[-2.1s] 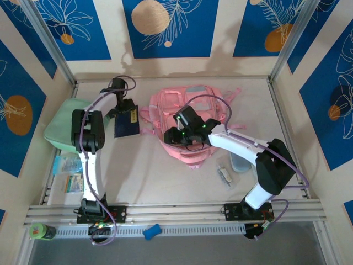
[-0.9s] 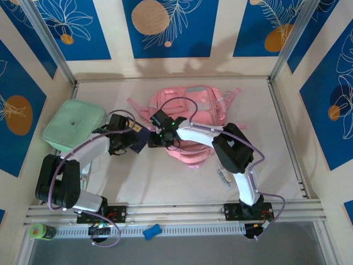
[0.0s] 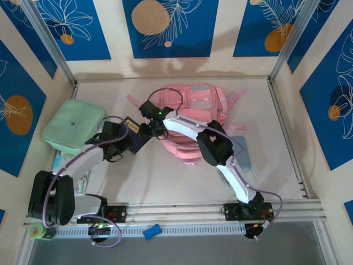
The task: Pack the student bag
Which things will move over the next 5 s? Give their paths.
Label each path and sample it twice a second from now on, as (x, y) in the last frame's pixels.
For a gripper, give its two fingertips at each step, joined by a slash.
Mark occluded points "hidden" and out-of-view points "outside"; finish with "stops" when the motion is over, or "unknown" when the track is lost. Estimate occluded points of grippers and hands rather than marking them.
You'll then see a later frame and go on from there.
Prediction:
navy blue book with yellow label: (131, 135) (126, 139) (126, 139) (126, 139) (125, 140) (126, 140) (131, 136) (140, 131) (148, 125) (163, 124) (167, 126)
robot's left gripper: (114, 152)/(128, 143) (108, 151)/(121, 141) (110, 151)/(121, 143) (113, 152)/(120, 147) (114, 151)/(120, 147) (114, 151)/(120, 147) (114, 152)/(120, 147) (113, 151)/(122, 145) (111, 134)/(121, 125) (137, 129)/(145, 122) (156, 126)/(160, 123)
robot's right gripper: (144, 136)/(152, 134) (141, 142)/(149, 139) (140, 141)/(148, 139) (135, 143)/(142, 142) (133, 145)/(140, 144) (135, 144)/(139, 144) (134, 142)/(136, 142) (132, 139)/(132, 139) (147, 130)/(147, 130) (174, 128)/(174, 128) (180, 131)/(181, 131)

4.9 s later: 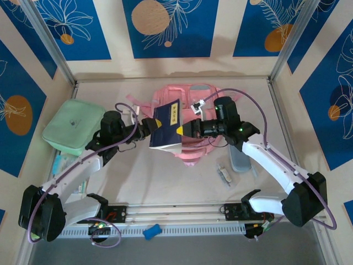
navy blue book with yellow label: (167, 126) (168, 124) (171, 122) (174, 119) (174, 120) (201, 121) (233, 124) (239, 125) (237, 126) (219, 137) (204, 134)
robot's left gripper: (156, 128)/(161, 124) (161, 126)/(163, 125) (166, 122)/(166, 122) (169, 119)/(169, 119) (167, 122)/(168, 122) (167, 121)/(175, 125) (194, 137)/(200, 144) (200, 142)/(205, 147) (201, 143)/(201, 143) (200, 114)/(200, 114) (199, 110)/(200, 110)
robot's right gripper: (179, 130)/(179, 130) (182, 132)/(182, 132) (182, 134)/(189, 137) (179, 130)/(183, 135) (184, 134)/(185, 134) (207, 132)/(207, 133) (234, 135)/(235, 135) (239, 135)/(239, 136) (237, 136)/(238, 137) (229, 144)/(230, 145) (203, 141)/(203, 141)

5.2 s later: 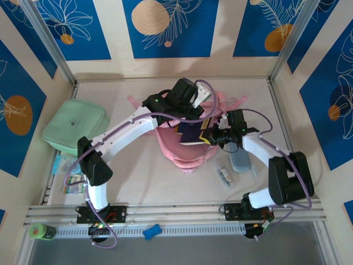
navy blue book with yellow label: (199, 129) (198, 129) (195, 124) (192, 117) hidden hidden hidden hidden hidden hidden hidden
pink backpack: (188, 126) (188, 126) (188, 126) (188, 125) (188, 126) (188, 126) (188, 126) (187, 126) (182, 125) (174, 123) (181, 124)
robot's left gripper: (199, 109)/(200, 109) (199, 110)/(199, 110) (198, 110)/(199, 110) (199, 109)/(199, 109) (187, 114)/(195, 120) (147, 121)/(158, 119) (149, 121)/(157, 117) (155, 117)/(155, 117) (142, 131)/(143, 130) (146, 136)/(146, 136) (160, 145)/(161, 145)
robot's right gripper: (201, 137)/(202, 138) (205, 138)/(209, 142) (203, 149)/(203, 149) (201, 133)/(201, 133) (222, 136)/(225, 138) (208, 149)/(215, 154) (206, 153)/(213, 157) (204, 152)/(211, 157) (203, 130)/(208, 135) (206, 134)/(213, 137) (191, 158)/(199, 158)

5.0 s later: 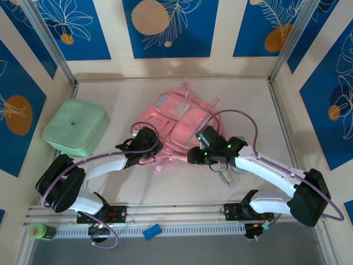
robot's left gripper: (160, 145)/(160, 145) (164, 148)/(165, 148) (165, 148)/(165, 147) (163, 147)/(164, 147) (163, 146)/(163, 146) (163, 146)/(164, 146) (164, 146)/(164, 146) (163, 145)/(164, 145) (163, 144)/(163, 144) (161, 142)/(161, 142) (153, 135)/(154, 135)
robot's right gripper: (191, 158)/(199, 158) (178, 165)/(185, 165) (173, 159)/(180, 160) (183, 160)/(186, 160) (173, 163)/(179, 163) (171, 158)/(177, 158) (177, 157)/(182, 158) (175, 156)/(178, 156) (176, 154)/(177, 154) (177, 156)/(177, 156) (192, 162)/(192, 162)

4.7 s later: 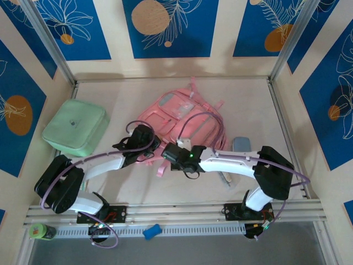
pink backpack: (182, 126) (181, 123) (180, 123) (181, 122) (181, 121) (180, 120) (179, 120) (178, 120) (177, 120) stops
robot's left gripper: (158, 140)/(158, 140) (153, 134)/(154, 133) (154, 134)/(154, 134) (152, 132)/(153, 131) (148, 123)/(152, 120) (160, 147)/(169, 141) (168, 152)/(174, 145) (172, 148)/(172, 148) (162, 142)/(162, 142) (154, 139)/(154, 139) (157, 150)/(165, 143)
robot's right gripper: (181, 160)/(181, 160) (190, 162)/(190, 162) (184, 160)/(188, 159) (190, 158)/(190, 158) (186, 158)/(186, 158) (184, 158)/(184, 158) (183, 158)/(184, 158) (184, 158)/(184, 158) (189, 155)/(189, 155) (191, 155)/(191, 155) (187, 156)/(187, 156)

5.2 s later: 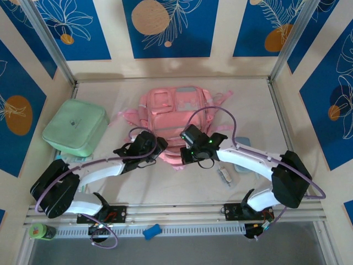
pink backpack: (175, 123) (175, 123) (175, 123) (175, 123) (174, 123) (173, 123) (173, 123) (173, 123) (172, 123) (167, 125) (164, 126)
robot's left gripper: (158, 150)/(165, 143) (160, 148)/(161, 147) (160, 148)/(160, 147) (159, 147)/(159, 147) (142, 137)/(142, 137) (138, 139)/(145, 134) (156, 156)/(163, 148) (164, 157)/(168, 149) (166, 152)/(166, 152) (145, 149)/(145, 149) (141, 152)/(141, 152)
robot's right gripper: (185, 157)/(186, 157) (182, 157)/(184, 157) (179, 157)/(182, 156) (182, 155)/(182, 155) (192, 152)/(193, 152) (183, 154)/(184, 154) (183, 154)/(183, 154) (182, 156)/(182, 156) (182, 156)/(183, 156) (189, 153)/(189, 153) (198, 148)/(198, 148)

